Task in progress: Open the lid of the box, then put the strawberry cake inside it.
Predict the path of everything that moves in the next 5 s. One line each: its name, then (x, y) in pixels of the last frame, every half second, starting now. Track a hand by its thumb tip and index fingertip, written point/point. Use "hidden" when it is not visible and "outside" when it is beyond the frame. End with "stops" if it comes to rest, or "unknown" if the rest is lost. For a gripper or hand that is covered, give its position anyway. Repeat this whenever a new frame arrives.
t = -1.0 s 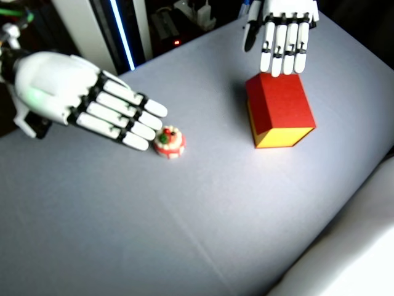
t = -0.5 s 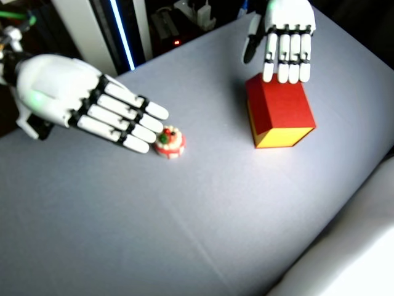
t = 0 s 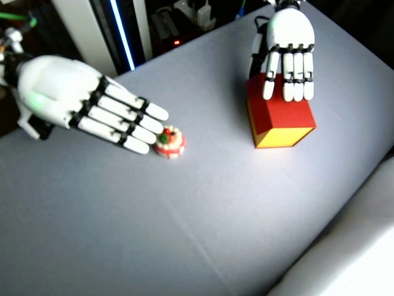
red and yellow lidded box: (279, 111) (280, 112) (283, 111) (287, 111) (289, 113) (287, 115) (283, 117) stops
small strawberry cake: (169, 142) (169, 142) (169, 142) (169, 142) (169, 142) hidden hidden hidden hidden (231, 115) (254, 106)
left robot hand: (129, 95)/(166, 117) (128, 96)/(166, 117) (127, 98)/(164, 120) (125, 100)/(162, 122) (126, 101)/(162, 123) (139, 109)/(173, 127) (159, 123)/(191, 133) (167, 130)/(187, 139) (192, 119)/(210, 121) (231, 105)/(251, 102) (261, 93)/(284, 86)
right robot hand: (252, 81)/(267, 99) (251, 83)/(268, 102) (259, 75)/(288, 91) (284, 61)/(334, 72) (314, 58)/(379, 56) (309, 59)/(362, 57) (283, 55)/(312, 64) (269, 54)/(288, 68) (265, 53)/(281, 72) (266, 48)/(282, 67) (265, 48)/(282, 66)

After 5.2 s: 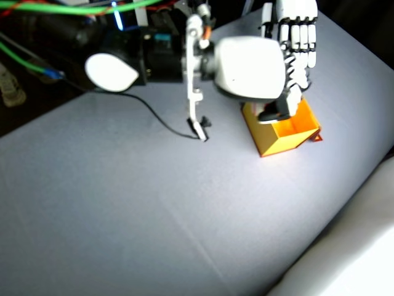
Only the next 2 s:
small strawberry cake: (265, 101) (287, 98) (302, 106) (277, 119) (275, 117)
left robot hand: (272, 88)/(297, 80) (292, 83)/(320, 74) (303, 85)/(342, 71) (288, 68)/(334, 53) (228, 70)/(272, 66)
right robot hand: (265, 48)/(282, 67) (265, 51)/(282, 70) (265, 54)/(281, 73) (266, 51)/(284, 69) (271, 44)/(298, 56)

